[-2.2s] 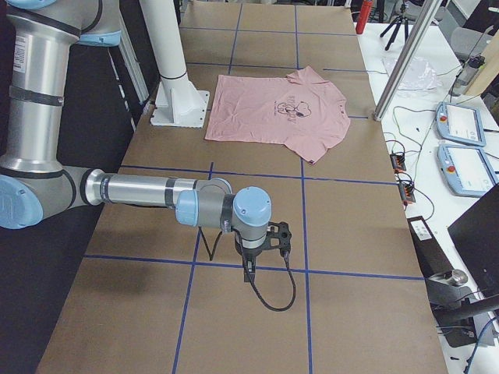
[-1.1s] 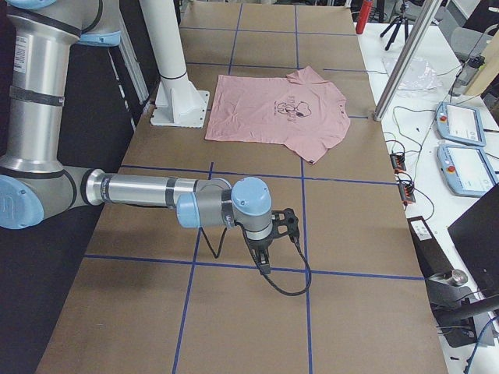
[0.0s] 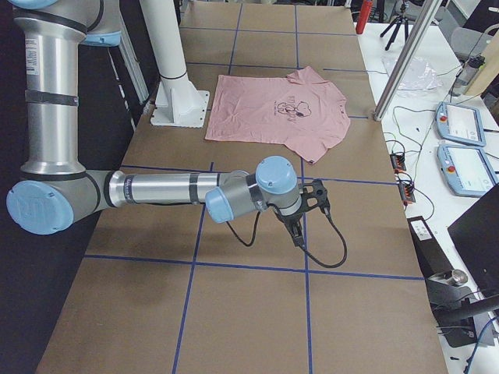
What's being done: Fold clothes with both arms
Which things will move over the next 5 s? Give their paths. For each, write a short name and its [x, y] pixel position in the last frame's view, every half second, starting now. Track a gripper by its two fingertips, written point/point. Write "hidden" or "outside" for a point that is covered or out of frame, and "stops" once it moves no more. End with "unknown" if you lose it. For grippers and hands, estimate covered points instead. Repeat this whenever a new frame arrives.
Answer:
robot's left gripper: outside outside outside/[302, 6] stops
robot's right gripper: [291, 213]/[299, 240] [315, 175]/[318, 199] [312, 151]/[313, 171] [314, 145]/[312, 159] [315, 154]/[314, 164] [314, 156]/[313, 165] [312, 158]/[311, 166] [313, 158]/[313, 158] [315, 140]/[315, 140] [313, 125]/[313, 125] [314, 114]/[312, 120]

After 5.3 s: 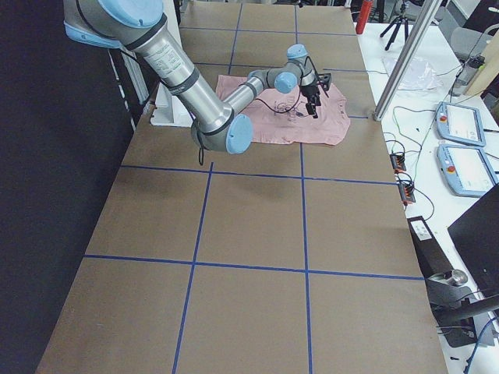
robot's left gripper: [310, 7]/[301, 12] [315, 32]/[310, 37] [319, 53]/[318, 58] [317, 62]/[315, 67] [314, 65]/[313, 70] [313, 66]/[312, 71] [311, 67]/[311, 70] [310, 70]/[310, 70] [309, 69]/[309, 69] [311, 75]/[311, 75] [315, 86]/[315, 86]
robot's right gripper: [321, 107]/[318, 119] [326, 118]/[328, 134] [322, 135]/[326, 153] [321, 137]/[325, 155] stops

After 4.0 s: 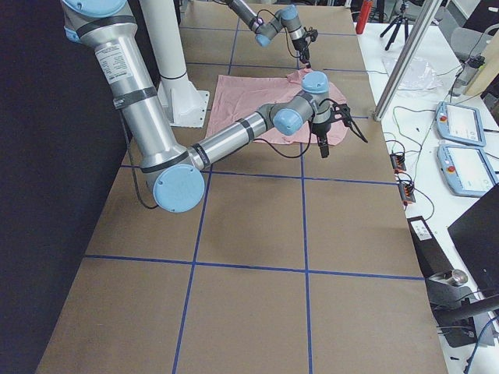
robot's left gripper: [309, 69]/[309, 69] [311, 75]/[311, 75] [315, 85]/[315, 86] [310, 77]/[308, 83] [284, 66]/[279, 74] [256, 68]/[252, 74] [232, 74]/[230, 80] [223, 74]/[222, 80] stops
robot's right gripper: [320, 139]/[325, 157] [320, 139]/[324, 157] [321, 139]/[325, 157] [314, 133]/[317, 151] [272, 121]/[270, 139] [238, 116]/[233, 133] [224, 115]/[218, 132] stops

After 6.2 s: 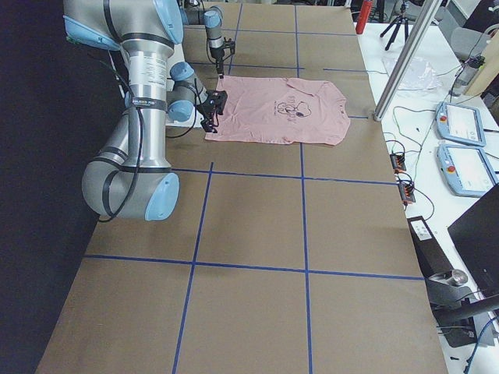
pink T-shirt: [278, 111] [278, 111] [278, 111] [278, 111] [278, 111] [278, 111] [278, 111] [273, 108] [266, 105] [258, 102] [262, 104]
robot's left gripper: [223, 77]/[222, 80] [222, 77]/[222, 79] [222, 78]/[222, 78] [222, 78]/[222, 79] [224, 78]/[224, 78] [224, 78]/[224, 79] [224, 79]/[224, 79] [224, 79]/[224, 79] [221, 72]/[221, 72] [207, 41]/[207, 41] [222, 39]/[222, 39]
robot's right gripper: [222, 116]/[216, 132] [222, 116]/[216, 133] [220, 118]/[215, 135] [215, 129]/[211, 140] [210, 129]/[207, 138] [209, 133]/[206, 140] [209, 136]/[207, 142] [208, 138]/[208, 138] [209, 129]/[209, 129] [200, 101]/[200, 101] [217, 93]/[217, 93]

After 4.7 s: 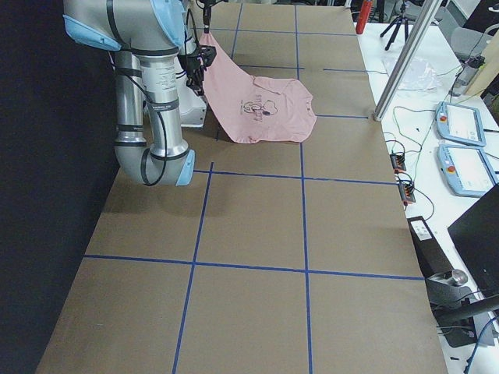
pink T-shirt: [256, 101] [264, 105] [272, 108] [275, 109] stops
robot's left gripper: [207, 36]/[207, 36] [235, 43]/[235, 43] [276, 47]/[276, 47] [294, 61]/[294, 61] [298, 71]/[298, 71] [298, 71]/[298, 71] [298, 67]/[297, 71] [288, 53]/[284, 61] [264, 63]/[261, 69] [252, 73]/[250, 78] [249, 76]/[247, 79]
robot's right gripper: [202, 96]/[202, 96] [227, 93]/[227, 93] [267, 102]/[267, 102] [291, 116]/[291, 116] [300, 130]/[300, 130] [305, 133]/[305, 133] [304, 132]/[304, 136] [300, 121]/[301, 134] stops

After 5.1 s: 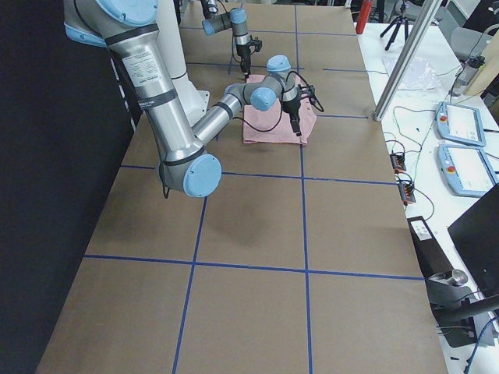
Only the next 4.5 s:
pink T-shirt: [278, 110] [277, 109] [276, 109] [283, 103] [297, 93] [303, 90] stops
robot's left gripper: [249, 76]/[247, 79] [247, 79]/[246, 79] [247, 76]/[247, 76] [278, 63]/[278, 64] [323, 64]/[323, 64] [336, 60]/[335, 63] [337, 50]/[332, 61] stops
robot's right gripper: [298, 122]/[299, 136] [298, 122]/[299, 136] [298, 122]/[299, 136] [298, 122]/[299, 135] [298, 121]/[299, 134] [297, 117]/[297, 131] [297, 102]/[293, 114] [290, 98]/[286, 107] [284, 99]/[280, 108] [280, 103]/[276, 109]

